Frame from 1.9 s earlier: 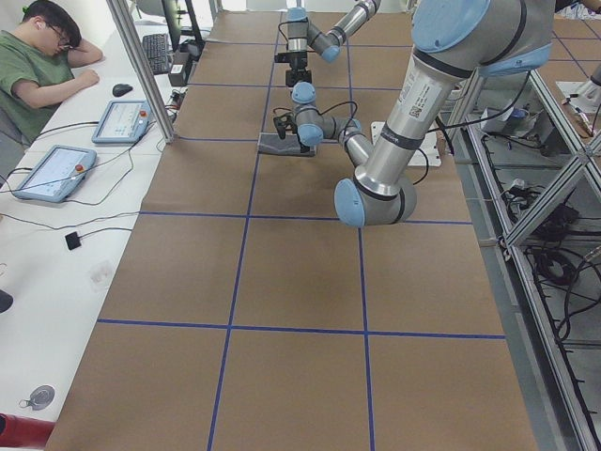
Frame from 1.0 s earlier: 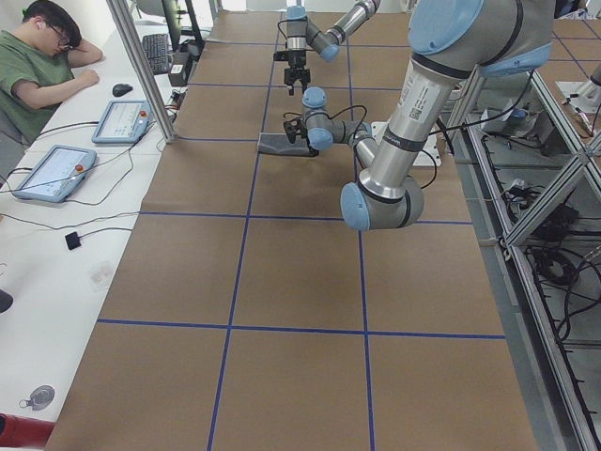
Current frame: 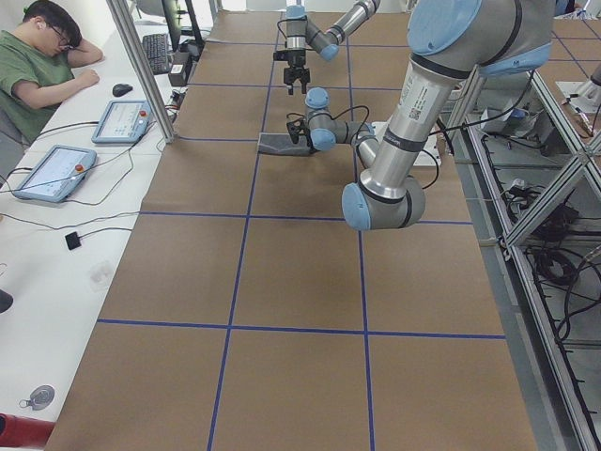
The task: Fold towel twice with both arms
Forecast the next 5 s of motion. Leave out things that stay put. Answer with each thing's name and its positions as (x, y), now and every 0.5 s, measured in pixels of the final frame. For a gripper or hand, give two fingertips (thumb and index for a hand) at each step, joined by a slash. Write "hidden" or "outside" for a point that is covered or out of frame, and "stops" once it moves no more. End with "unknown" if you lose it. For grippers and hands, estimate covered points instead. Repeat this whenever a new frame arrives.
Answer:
grey towel: (286, 145) (288, 144) (285, 142) (280, 142) (275, 142) (274, 143) stops
robot's left gripper: (313, 154)/(309, 144) (313, 142)/(313, 141) (305, 130)/(305, 129) (280, 129)/(279, 128) (268, 138)/(268, 138) (266, 140)/(266, 140) (265, 139)/(265, 139) (266, 143)/(261, 134) (265, 145)/(254, 128) stops

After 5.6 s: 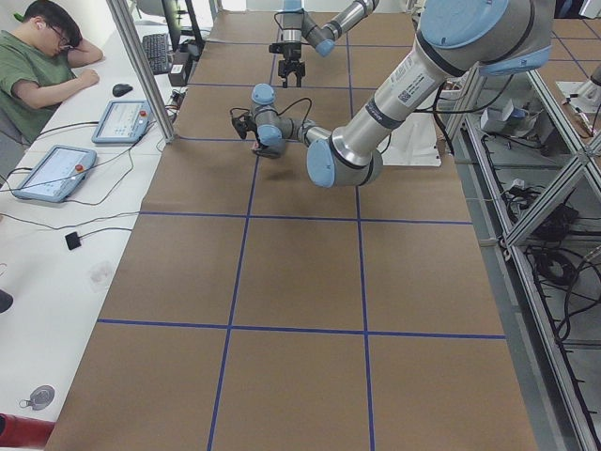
robot's left gripper: (260, 148)/(250, 131) (258, 148)/(248, 132) (253, 150)/(243, 133) (242, 149)/(232, 132) (223, 143)/(213, 125) (215, 166)/(209, 144) (199, 200)/(204, 179) (190, 231)/(198, 207) (184, 273)/(198, 244) (223, 324)/(234, 292) (262, 319)/(270, 286)
robot's right gripper: (287, 89)/(299, 89) (286, 89)/(299, 89) (286, 90)/(299, 89) (285, 88)/(298, 88) (275, 75)/(287, 75) (272, 60)/(280, 57) (273, 35)/(276, 26) (277, 7)/outside (282, 4)/outside (293, 11)/(294, 3) (299, 8)/(301, 0)

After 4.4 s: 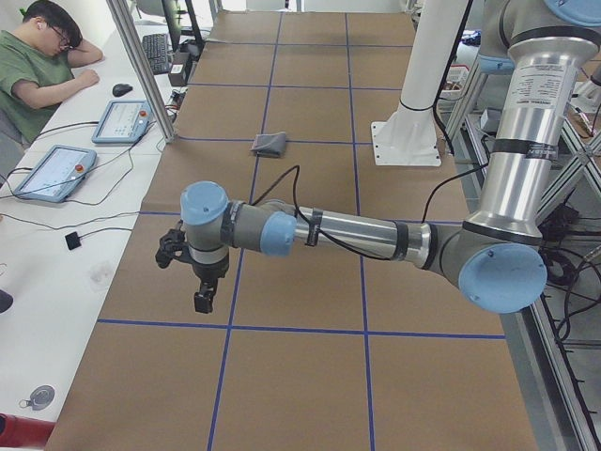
hand on the right: outside outside outside outside (43, 9)/(40, 3) (44, 19)/(42, 18) (44, 29)/(44, 34) (44, 36)/(45, 47) (44, 35)/(46, 46) (45, 41)/(46, 51) (46, 46)/(45, 56)
robot's left gripper: (210, 312)/(222, 280) (257, 324)/(265, 292) (253, 303)/(260, 271) (252, 302)/(259, 270) (252, 304)/(259, 272) (252, 304)/(259, 272) (251, 303)/(258, 271) (263, 315)/(268, 282) (270, 321)/(276, 288) stops
robot's right gripper: (289, 10)/(290, 2) (299, 9)/(300, 1) (296, 6)/outside (299, 5)/outside (302, 3)/outside (301, 8)/outside (304, 12)/(306, 5) stops

